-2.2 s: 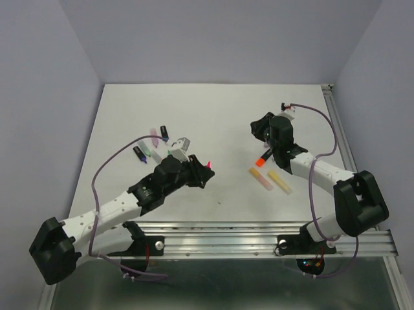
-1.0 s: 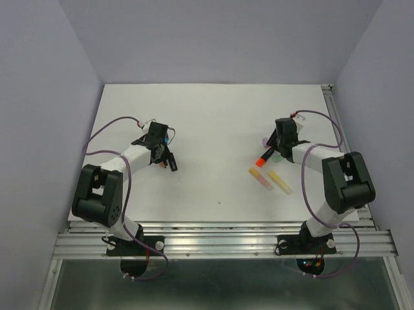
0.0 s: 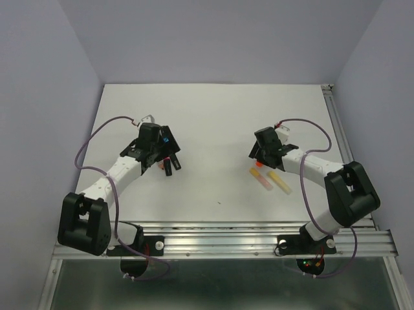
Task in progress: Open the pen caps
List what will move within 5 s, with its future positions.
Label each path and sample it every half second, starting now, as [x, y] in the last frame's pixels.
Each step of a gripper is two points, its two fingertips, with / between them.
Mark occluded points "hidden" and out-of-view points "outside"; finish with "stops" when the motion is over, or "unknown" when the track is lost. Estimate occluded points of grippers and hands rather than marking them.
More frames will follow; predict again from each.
black highlighter with orange tip: hidden hidden hidden hidden hidden [219, 163] [216, 161] [210, 160] [208, 157] [209, 157] [196, 149]
bright orange cap: [260, 162] hidden hidden hidden hidden [226, 175] [221, 172] [215, 171] [213, 169] [213, 169] [215, 181]
robot's left gripper: [160, 156]/[178, 147] [163, 157]/[181, 149] [164, 157]/[182, 148] [167, 155]/[184, 148] [181, 155]/[196, 150] [195, 158]/[209, 155] [202, 159]/[216, 156] [213, 158]/[216, 157] [214, 155]/[216, 155] [214, 154]/[216, 153] [183, 126]/[185, 125]
robot's right gripper: [254, 154]/[268, 160] [255, 160]/[264, 164] [254, 162]/[259, 165] [256, 147]/[261, 150] [233, 167]/[236, 165] [222, 178]/[225, 176] [217, 173]/[219, 171] [210, 175]/[213, 172] [202, 175]/[210, 167] [202, 176]/[204, 174] [205, 213]/[206, 211]

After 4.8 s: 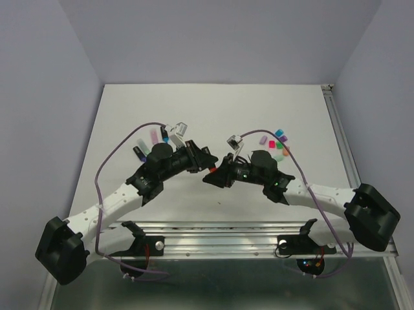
black highlighter with orange tip: [209, 160] [177, 133] [169, 140] [161, 149] [162, 153] [162, 154] [162, 154] [162, 154] [162, 154] [162, 154] hidden
bright orange cap: [213, 171] [218, 196] hidden hidden [260, 155] [258, 152] hidden hidden hidden hidden hidden
pastel peach highlighter: hidden hidden hidden [263, 181] [263, 181] [263, 181] [263, 181] [263, 181] [263, 181] [259, 178] [251, 172]
pastel amber cap: hidden [254, 172] [254, 172] [254, 172] [254, 172] [254, 172] [254, 172] [254, 172] [254, 172] [252, 169] [247, 160]
robot's left gripper: [213, 155]/[215, 155] [178, 127]/[181, 126] [165, 148]/[168, 146] [157, 150]/[160, 149] [153, 151]/[164, 146] [151, 145]/[169, 135] [158, 152]/[174, 142] [158, 152]/[174, 143] [158, 152]/[174, 143] [158, 152]/[175, 143] [164, 151]/[179, 143]
robot's right gripper: [203, 182]/[204, 180] [208, 206]/[210, 204] [239, 165]/[243, 166] [256, 154]/[260, 155] [256, 153]/[268, 155] [253, 154]/[273, 157] [247, 173]/[266, 169] [245, 175]/[262, 168] [248, 172]/[257, 168] [251, 177]/[260, 172] [247, 175]/[252, 172]

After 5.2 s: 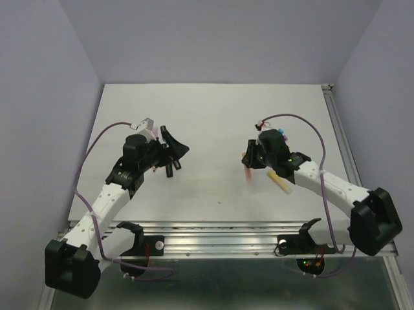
pastel peach highlighter: [247, 169] [239, 176] [227, 175] [225, 176] [226, 177] [227, 177] [226, 176] [223, 185] [209, 190] [189, 172] hidden
pastel amber cap: [245, 156] [244, 163] [231, 163] [230, 163] hidden hidden hidden hidden hidden hidden hidden
robot's left gripper: [173, 154]/[188, 148] [208, 169]/[222, 175] [222, 179]/[236, 186] [226, 181]/[229, 182] [230, 179]/[232, 180] [231, 180]/[233, 181] [230, 181]/[232, 181] [230, 199]/[232, 200] [215, 201]/[218, 201] [185, 169]/[188, 168] [171, 162]/[174, 160]
robot's right gripper: [243, 161]/[247, 161] [240, 164]/[243, 167] [227, 165]/[229, 167] [223, 166]/[226, 169] [221, 164]/[227, 168] [223, 152]/[229, 156] [224, 156]/[228, 158] [240, 134]/[245, 136] [261, 127]/[265, 130] [267, 137]/[271, 139] [262, 138]/[277, 145]

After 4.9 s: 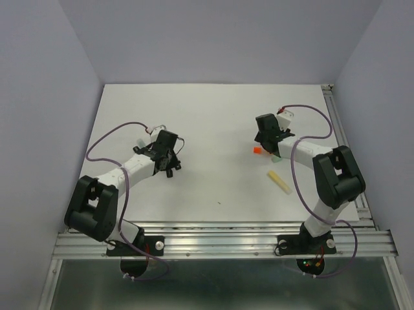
pastel yellow highlighter: [282, 184] [282, 184] [282, 184] [282, 184] [282, 184] [280, 185] [272, 186] [255, 176] [232, 179] [230, 177] [229, 177]
pastel yellow cap: [273, 175] [273, 175] [273, 175] [273, 175] [273, 175] [273, 175] [271, 174] [258, 166] [239, 169] [236, 167] hidden
robot's left gripper: [171, 164]/[175, 163] [167, 160]/[174, 158] [167, 159]/[186, 153] [177, 160]/[195, 155] [179, 160]/[196, 156] [179, 160]/[197, 155] [179, 159]/[197, 155] [211, 169]/[226, 175] [226, 182]/[239, 190] [232, 183]/[235, 185] [233, 183]/[235, 185]
robot's right gripper: [263, 137]/[276, 143] [268, 145]/[287, 154] [264, 164]/[285, 167] [258, 168]/[278, 165] [262, 176]/[282, 173] [270, 176]/[278, 175] [270, 175]/[275, 175] [252, 164]/[256, 166] [235, 165]/[238, 168] [231, 164]/[235, 167] [226, 166]/[231, 169]

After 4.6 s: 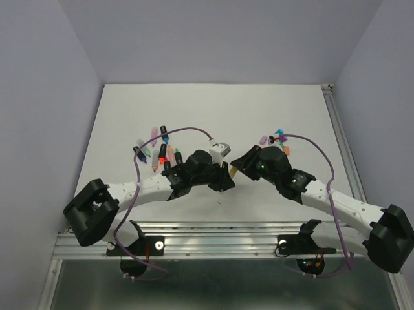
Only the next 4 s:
pastel yellow highlighter: [230, 176] [229, 177] [221, 184] [202, 200] [192, 170] [186, 171] [183, 175] stops
pastel yellow cap: [236, 167] hidden hidden hidden hidden hidden [268, 155] stops
robot's left gripper: [232, 183]/[235, 184] [233, 183]/[236, 184] [226, 178]/[229, 179] [206, 202]/[209, 202] [194, 171]/[197, 171] [186, 169]/[189, 168] [177, 171]/[188, 169] [158, 149]/[178, 138] [134, 160]/[150, 143]
robot's right gripper: [230, 163]/[235, 167] [227, 166]/[231, 169] [231, 149]/[235, 151] [268, 136]/[273, 139] [269, 149]/[274, 151] [264, 144]/[280, 152] [271, 145]/[290, 155] [282, 156]/[301, 170] [292, 158]/[309, 174]

